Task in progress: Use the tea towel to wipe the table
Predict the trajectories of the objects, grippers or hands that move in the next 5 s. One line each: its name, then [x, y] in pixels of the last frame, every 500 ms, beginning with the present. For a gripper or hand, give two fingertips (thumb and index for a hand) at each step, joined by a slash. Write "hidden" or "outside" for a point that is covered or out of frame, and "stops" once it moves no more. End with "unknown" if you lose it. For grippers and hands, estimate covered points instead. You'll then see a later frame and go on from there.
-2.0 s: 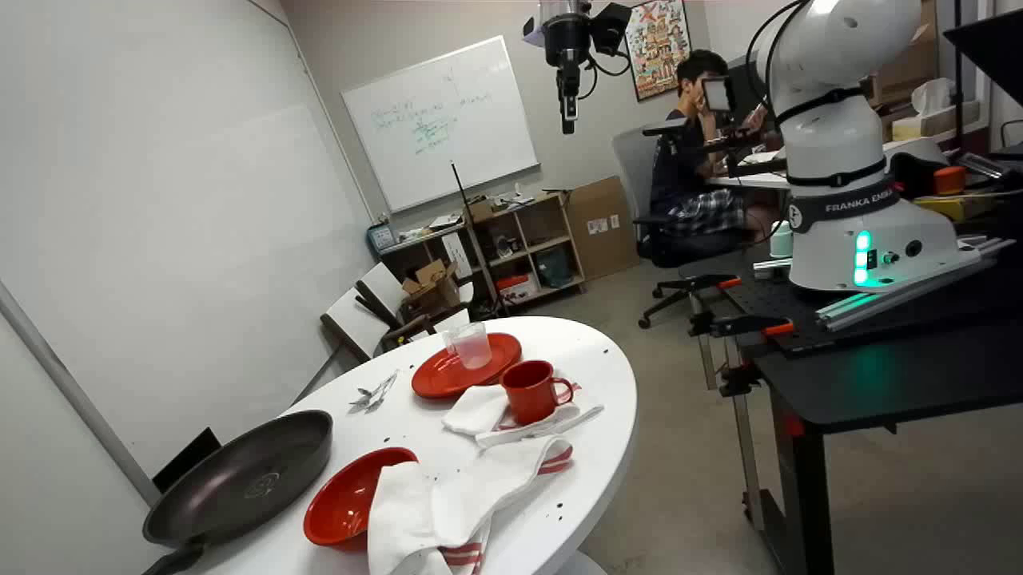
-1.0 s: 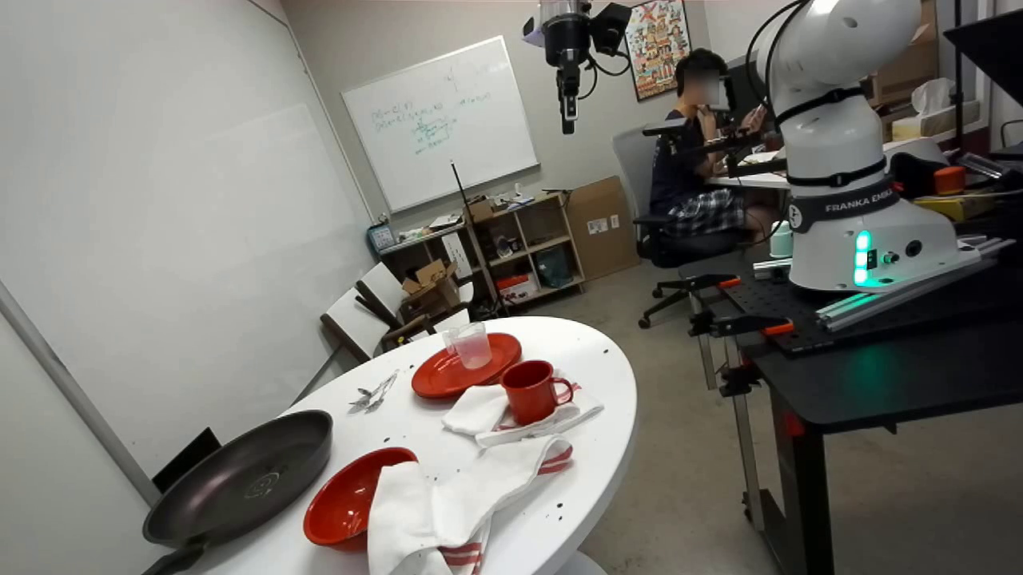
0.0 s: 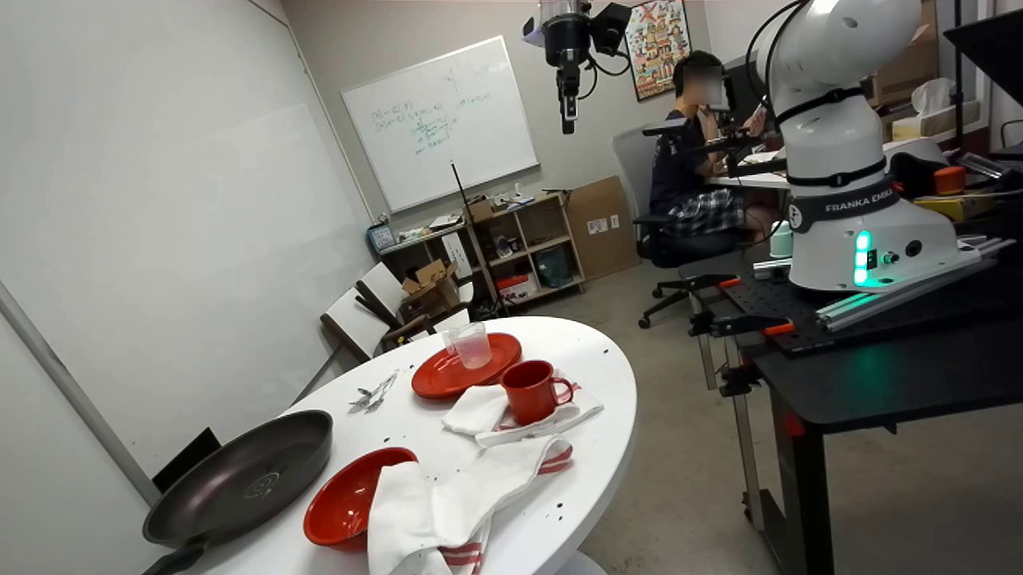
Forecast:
standing operator's hand: outside [999, 147]/[983, 152] outside outside outside [903, 142]/[893, 144] [924, 28]/[915, 46] [940, 12]/[941, 24] [941, 13]/[946, 24] [937, 23]/[922, 34] [937, 56]/[924, 65]
seated person's hand: [700, 110]/[705, 104] [700, 111]/[705, 105] [700, 112]/[705, 105] [700, 112]/[705, 105] [700, 112]/[705, 105] [700, 112]/[705, 105] [700, 112]/[705, 105] [699, 112]/[704, 105] [692, 112]/[699, 105] [688, 134]/[694, 128] [719, 155]/[727, 157]

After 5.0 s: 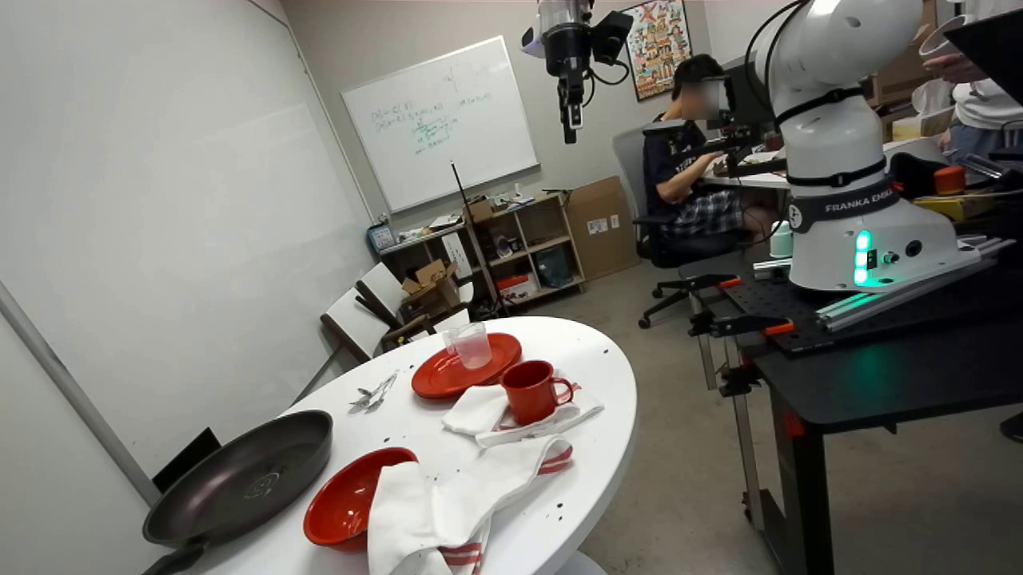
standing operator's hand: [937, 56]/[924, 65] [927, 70]/[914, 79] [923, 96]/[911, 105] [924, 130]/[912, 140] [907, 120]/[894, 129] [890, 109]/[876, 119] [889, 110]/[873, 118] [908, 137]/[894, 145] [922, 142]/[909, 151] stops
gripper: [570, 143]/[575, 131] [546, 154]/[561, 140] [502, 162]/[528, 152] [482, 184]/[517, 174] [484, 238]/[519, 235] [481, 256]/[518, 253] [487, 253]/[519, 251] [479, 267]/[517, 262] [492, 300]/[535, 298] [488, 316]/[531, 318] [467, 343]/[514, 345]

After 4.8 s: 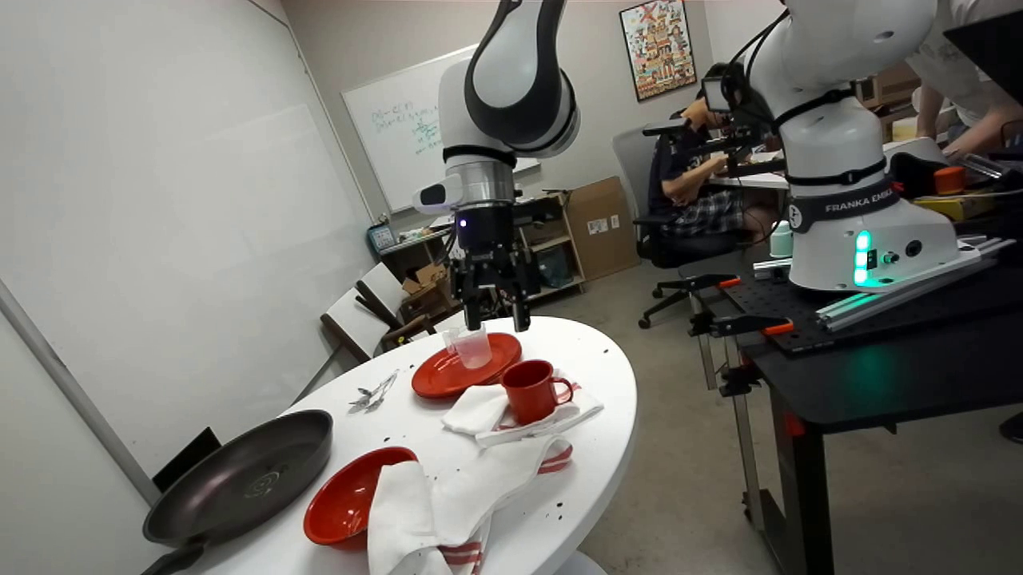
standing operator's hand: [927, 147]/[914, 157] [927, 147]/[914, 157] [927, 147]/[914, 157] [927, 147]/[914, 157] [927, 147]/[914, 157] outside outside [898, 73]/[877, 84] [891, 87]/[871, 96] [879, 101]/[862, 110] [876, 113]/[860, 123]
gripper: [474, 331]/[520, 333] [463, 356]/[513, 357] [473, 363]/[526, 364] [474, 358]/[522, 363] [472, 341]/[510, 354] [473, 342]/[511, 355] [475, 355]/[515, 368] [481, 392]/[521, 414] [500, 420]/[537, 448] [487, 439]/[523, 470] [469, 455]/[501, 489]

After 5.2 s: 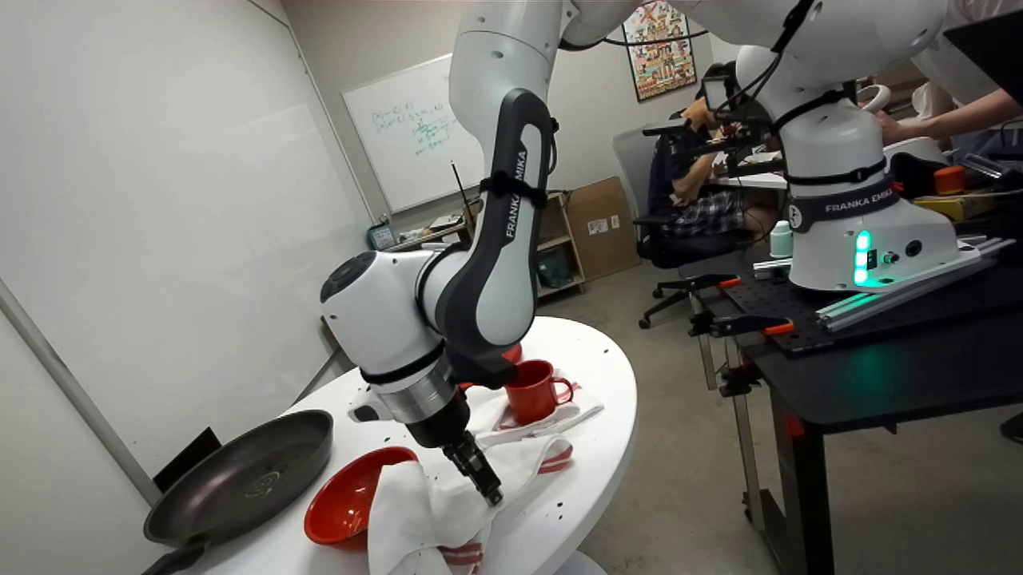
white tea towel with red stripes: [454, 505] [452, 506] [453, 506] [456, 506] [460, 504] [470, 495] [478, 489] stops
standing operator's hand: [876, 118]/[860, 128] [881, 123]/[865, 133] [882, 123]/[866, 132] [882, 117]/[866, 127] [883, 105]/[865, 115] [884, 90]/[863, 102] [885, 86]/[864, 97] [891, 74]/[871, 84] [897, 65]/[878, 76] stops
gripper: [463, 464]/[494, 499] [458, 486]/[484, 525] [464, 503]/[477, 523] [482, 521]/[482, 521] [484, 521]/[484, 521] [495, 507]/[496, 509] [495, 485]/[510, 503] [490, 468]/[517, 495] [490, 463]/[519, 487] [491, 461]/[517, 481] [510, 473]/[518, 480]

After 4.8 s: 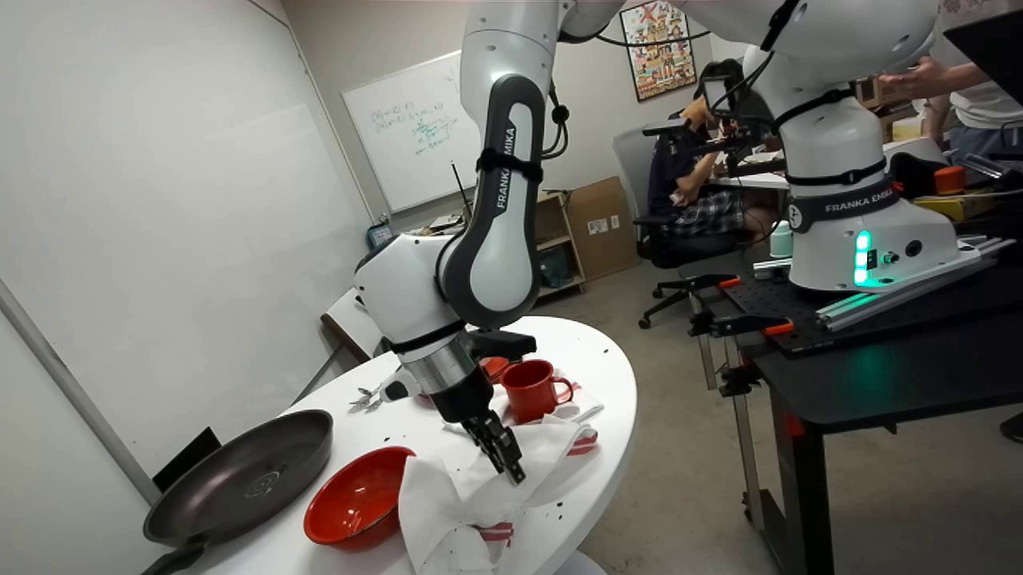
white tea towel with red stripes: [478, 490] [478, 491] [480, 493] [483, 502] [483, 507] [476, 502] [471, 489] [468, 476] [465, 467] [459, 461] [450, 460]
standing operator's hand: [898, 70]/[879, 80] [900, 74]/[879, 83] [902, 75]/[881, 84] [904, 75]/[884, 85] [892, 74]/[873, 85] [875, 76]/[858, 86] [866, 81]/[852, 90] [865, 83]/[850, 93] outside outside outside
gripper: [502, 469]/[519, 481] [514, 476]/[515, 477] [514, 476]/[516, 477] [521, 488]/[522, 489] [522, 491]/[524, 492] [508, 483]/[509, 484] [491, 461]/[492, 462] [484, 451]/[485, 452] [474, 448]/[475, 449] [463, 443]/[464, 444] [453, 443]/[453, 444]

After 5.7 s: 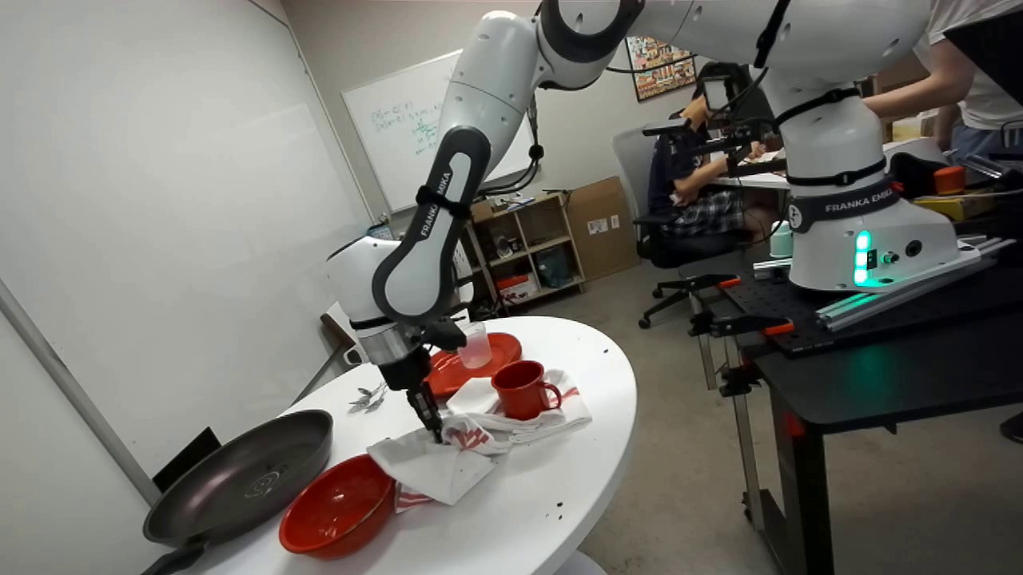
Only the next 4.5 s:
white tea towel with red stripes: [438, 458] [431, 452] [425, 446] [421, 440] [418, 437] [415, 437] [409, 436] [401, 432] stops
gripper: [443, 441]/[443, 442] [435, 435]/[435, 436] [432, 432]/[432, 433] [429, 426]/[429, 428] [430, 423]/[430, 424] [428, 429]/[428, 430] [422, 432]/[422, 433] [414, 427]/[414, 428] [415, 419]/[414, 420] [417, 435]/[417, 436]

